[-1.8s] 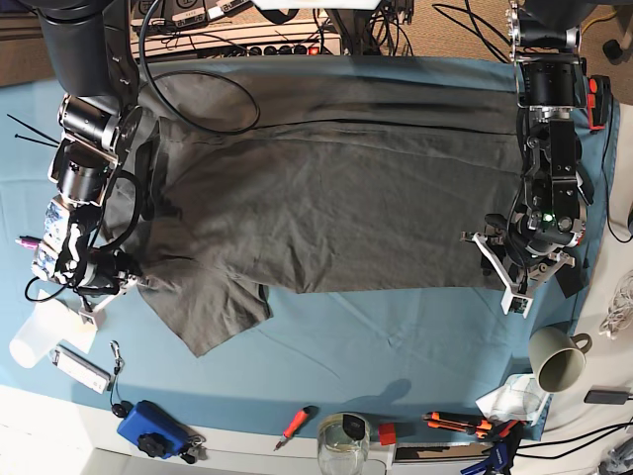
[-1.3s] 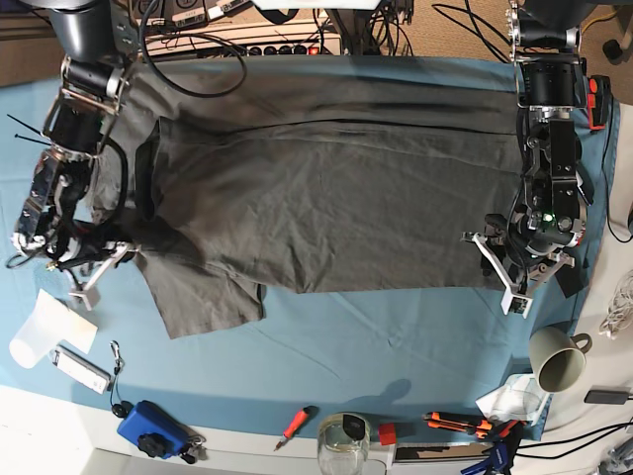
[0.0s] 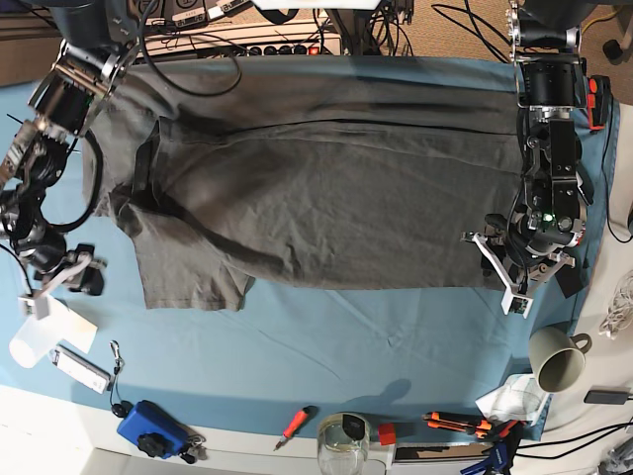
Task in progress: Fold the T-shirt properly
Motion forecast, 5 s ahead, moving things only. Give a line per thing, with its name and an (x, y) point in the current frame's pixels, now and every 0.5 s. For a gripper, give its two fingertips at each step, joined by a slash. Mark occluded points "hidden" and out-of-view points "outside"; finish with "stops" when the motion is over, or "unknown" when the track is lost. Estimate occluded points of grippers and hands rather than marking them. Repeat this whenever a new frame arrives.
grey T-shirt: (305, 185) (305, 185) (305, 185) (305, 185) (305, 185) (305, 185) (305, 185) (305, 184) (305, 183) (305, 176) (305, 170)
robot's left gripper: (507, 281)/(485, 276) (507, 281)/(485, 276) (507, 280)/(485, 276) (504, 288)/(478, 282) (526, 300)/(501, 297) (514, 279)/(493, 279) (494, 283)/(492, 283) (502, 281)/(500, 281) (497, 282)/(496, 282) (490, 273)/(489, 274) (506, 283)/(505, 283)
robot's right gripper: (113, 270)/(98, 270) (117, 273)/(104, 267) (150, 269)/(139, 262) (172, 273)/(161, 267) (172, 273)/(161, 266) (173, 271)/(162, 264) (164, 266)/(162, 265) (153, 274)/(152, 274) (155, 268)/(154, 267) (124, 264)/(122, 263) (134, 242)/(133, 242)

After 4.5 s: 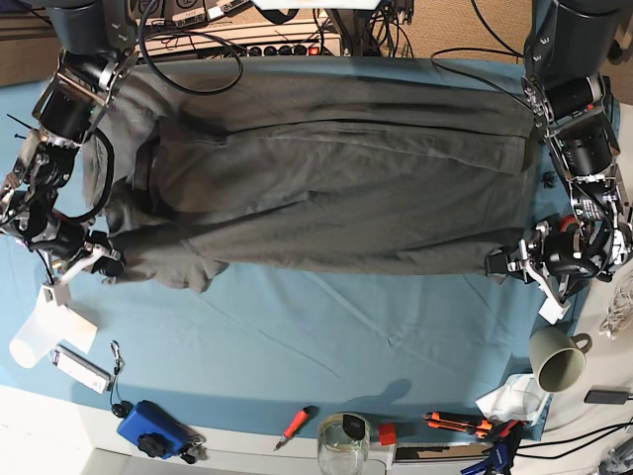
grey T-shirt: (305, 176) (305, 170) (305, 162) (305, 152) (304, 145) (303, 140) stops
robot's left gripper: (490, 273)/(489, 274) (506, 283)/(505, 283) (507, 265)/(506, 265) (507, 230)/(506, 230) (507, 209)/(505, 208) (531, 193)/(530, 192) (526, 164)/(525, 164) (537, 169)/(517, 165) (535, 159)/(513, 153) (528, 164)/(506, 161) (515, 141)/(512, 141)
robot's right gripper: (124, 264)/(122, 263) (134, 242)/(133, 242) (134, 240)/(132, 239) (121, 210)/(120, 209) (112, 185)/(111, 185) (116, 160)/(115, 160) (118, 148)/(117, 148) (125, 149)/(115, 150) stops

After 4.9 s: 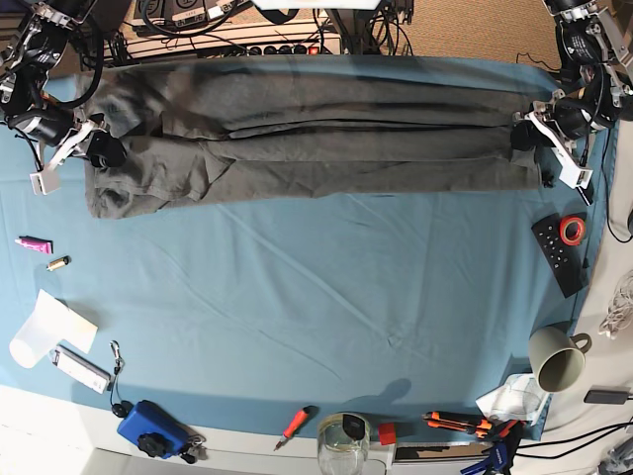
grey T-shirt: (303, 137) (300, 136) (291, 137) (255, 137) (237, 137) (230, 137) stops
robot's left gripper: (516, 142)/(513, 141) (506, 134)/(503, 134) (477, 167)/(474, 165) (370, 151)/(367, 149) (274, 154)/(271, 151) (247, 158)/(245, 154) (245, 174)/(227, 148) (290, 164)/(290, 163) (343, 149)/(343, 149) (350, 138)/(350, 138) (350, 135)/(349, 134)
robot's right gripper: (126, 152)/(116, 153) (126, 152)/(116, 153) (126, 152)/(116, 153) (126, 152)/(116, 153) (126, 152)/(116, 153) (126, 152)/(116, 153) (126, 152)/(116, 153) (128, 157)/(119, 158) (129, 187)/(120, 190) (94, 188)/(84, 188) (84, 155)/(68, 153)

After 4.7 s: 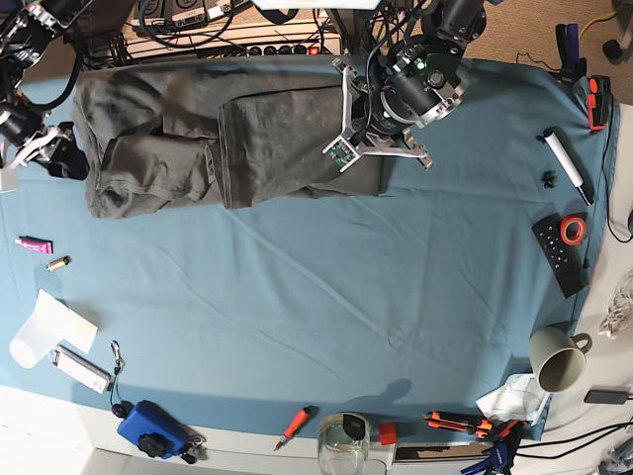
grey T-shirt: (229, 137) (229, 137) (229, 137) (229, 137) (229, 137) (172, 167) (192, 164) (211, 161) (230, 157) (247, 156) (246, 157)
robot's left gripper: (350, 138)/(349, 138) (350, 129)/(349, 129) (350, 129)/(349, 129) (349, 130)/(349, 129) (348, 131)/(348, 130) (347, 131)/(347, 130) (381, 147)/(380, 147) (388, 145)/(387, 144) (408, 150)/(407, 149) (438, 156)/(437, 156) (437, 149)/(436, 149)
robot's right gripper: (88, 168)/(73, 168) (86, 146)/(71, 143) (100, 149)/(89, 143) (131, 157)/(120, 153) (129, 155)/(127, 154) (64, 206)/(63, 206) (70, 230)/(69, 230) (141, 198)/(140, 199) (194, 160)/(192, 161) (262, 139)/(261, 141) (270, 143)/(264, 152)

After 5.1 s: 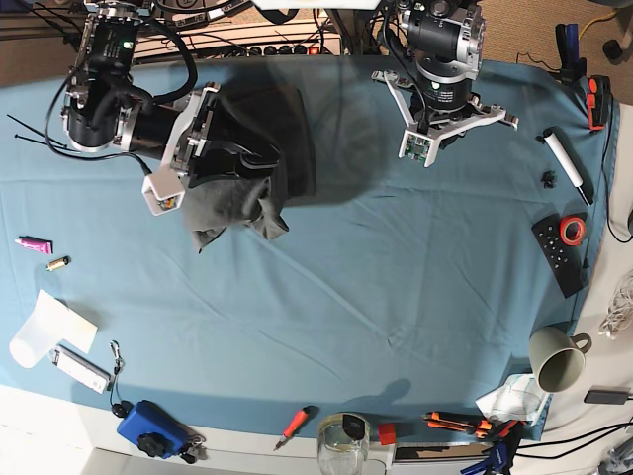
grey T-shirt: (245, 157) (243, 151) (241, 146) (243, 145) (240, 143) stops
robot's left gripper: (437, 149)/(436, 149) (437, 145)/(436, 145) (436, 145)/(435, 144) (435, 146)/(434, 145) (433, 145)/(432, 145) (433, 145)/(432, 145) (433, 145)/(432, 145) (433, 145)/(432, 145) (432, 147)/(431, 146) (432, 147)/(431, 147) (462, 148)/(462, 147)
robot's right gripper: (274, 145)/(267, 157) (187, 180)/(186, 181) (209, 128)/(208, 129) (222, 156)/(222, 157) (233, 190)/(232, 190) (258, 231)/(258, 232) (300, 180)/(299, 180) (277, 193)/(277, 193) (258, 164)/(258, 165) (243, 229)/(243, 230) (143, 195)/(142, 196)

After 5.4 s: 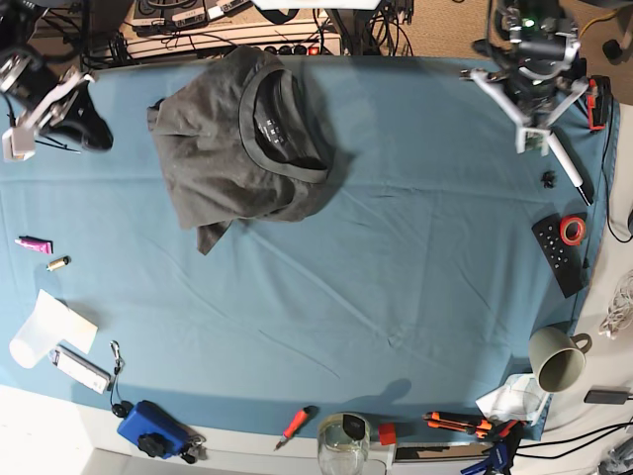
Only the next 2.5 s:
robot's left gripper: (513, 126)/(513, 126) (523, 46)/(522, 46) outside outside outside (448, 2)/(447, 2)
robot's right gripper: (113, 142)/(112, 142) (142, 52)/(141, 52) outside outside outside (212, 19)/(211, 20)

